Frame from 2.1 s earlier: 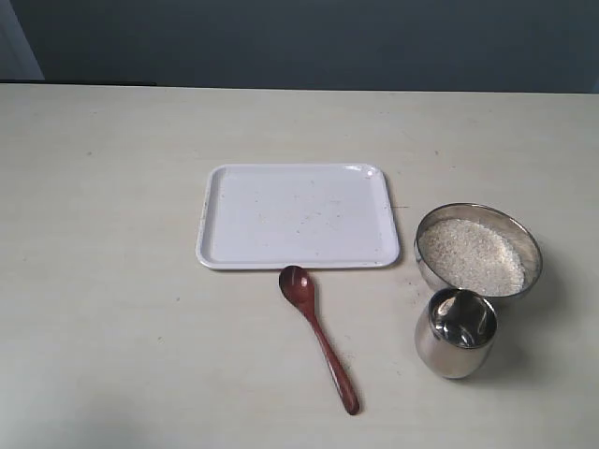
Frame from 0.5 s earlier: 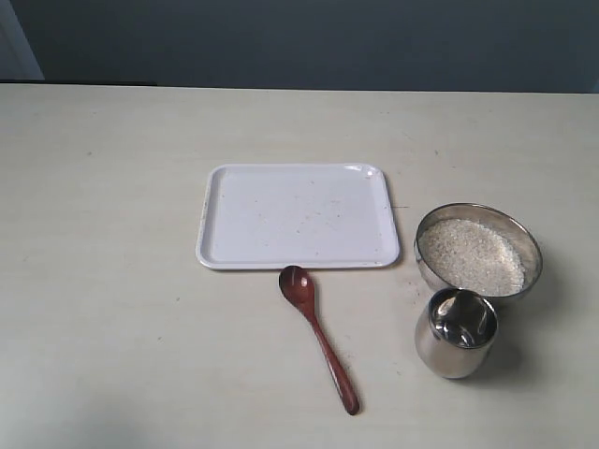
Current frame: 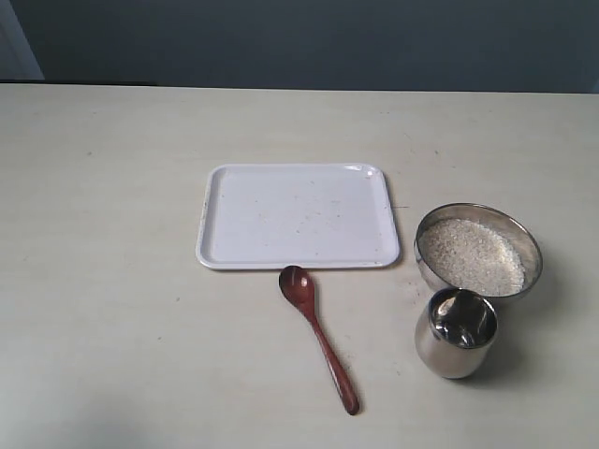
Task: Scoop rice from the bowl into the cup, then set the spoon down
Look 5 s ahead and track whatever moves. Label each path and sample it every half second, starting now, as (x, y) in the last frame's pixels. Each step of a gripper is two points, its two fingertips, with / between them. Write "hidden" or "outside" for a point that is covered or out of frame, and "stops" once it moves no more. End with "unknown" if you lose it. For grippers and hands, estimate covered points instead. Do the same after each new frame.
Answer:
dark red wooden spoon: (318, 333) (318, 333) (318, 333) (318, 333) (318, 333) (318, 329) (328, 311) (467, 193) (535, 204) (548, 226) (548, 244)
robot's right gripper: outside (416, 189)/(416, 189) (331, 305)/(353, 293) (298, 372)/(337, 346) (321, 402)/(359, 378) (320, 392)/(342, 379) (333, 364)/(348, 354) (492, 201)/(505, 184) (587, 267)/(597, 250) outside outside

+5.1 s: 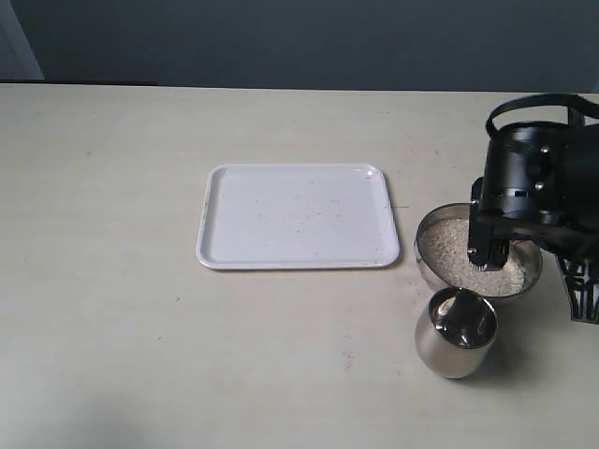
dark red wooden spoon: (548, 248) (541, 259) (535, 269) (529, 273) (521, 268) (514, 274) (523, 271) (534, 262) (524, 276) (526, 288) (529, 301)
robot's right gripper: outside outside outside (582, 290)/(582, 272) (579, 298)/(579, 280) (547, 311)/(552, 294) (549, 306)/(555, 289) (573, 304)/(583, 289) (557, 313)/(568, 299) (551, 310)/(564, 297) (570, 351)/(582, 337)

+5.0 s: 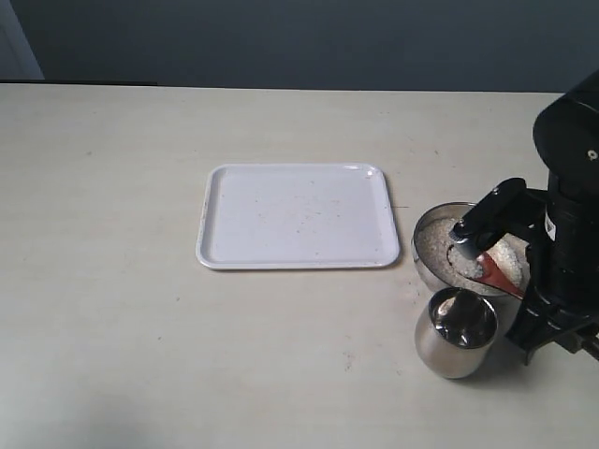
dark red wooden spoon: (529, 301) (532, 314) (533, 322) (537, 335) (545, 340) (545, 339) (540, 339) (535, 337) (526, 326) (519, 319) (513, 316)
robot's right gripper: (570, 351)/(582, 337) (575, 359)/(588, 345) (577, 396)/(591, 382) (584, 417)/(597, 404) (585, 416)/outside (596, 407)/outside (596, 408)/outside (596, 401)/outside (592, 383)/outside (586, 378)/(594, 359) (582, 365)/(588, 345)

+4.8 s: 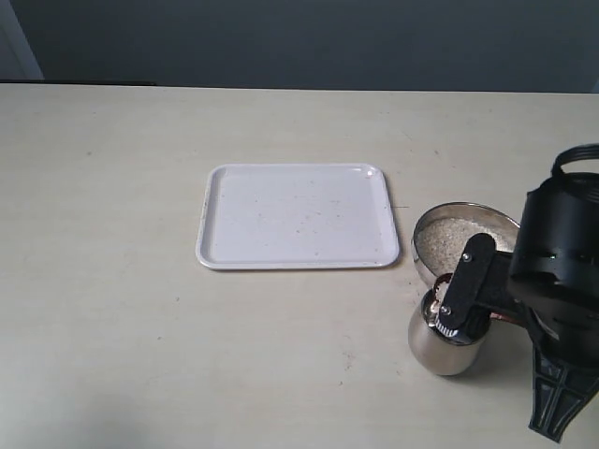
dark red wooden spoon: (515, 317) (511, 314) (512, 310) (517, 310) (523, 300) (521, 302) (517, 302) (517, 300) (518, 300) (518, 305) (518, 299)
robot's right gripper: (584, 369)/(591, 348) (582, 362)/(588, 342) (584, 354)/(589, 334) (583, 352)/(588, 332) outside (594, 349)/outside (595, 341)/outside (594, 341)/outside (594, 346)/outside (593, 355)/(597, 335) (594, 343)/outside

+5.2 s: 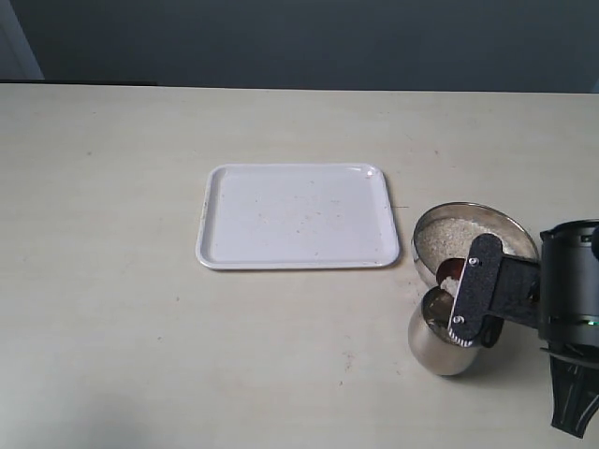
dark red wooden spoon: (518, 297) (519, 284) (520, 272) (526, 274) (534, 285) (523, 285) (512, 285) (503, 284) (500, 278) (499, 274) (511, 276)
robot's right gripper: (594, 340)/outside (595, 326)/outside (597, 312)/outside (597, 307)/outside outside (595, 338)/outside (593, 324)/(595, 302) (585, 303)/(584, 282) (583, 292)/(582, 271) (583, 285)/(582, 264) outside/(597, 271)

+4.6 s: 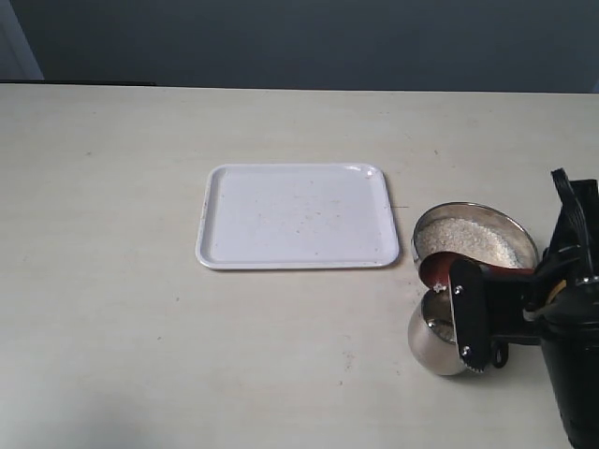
dark red wooden spoon: (499, 273) (514, 277) (516, 274) (517, 276) (493, 253) (414, 147) (355, 149) (310, 185) (311, 200) (319, 203) (321, 203)
robot's right gripper: (584, 284)/(582, 263) outside/(597, 269) outside outside (581, 274)/(586, 254) (442, 194)/(456, 176) (347, 124)/(362, 117) (320, 218)/(331, 210) (324, 235)/(335, 228) (330, 234)/(346, 221) (346, 106)/(346, 106)

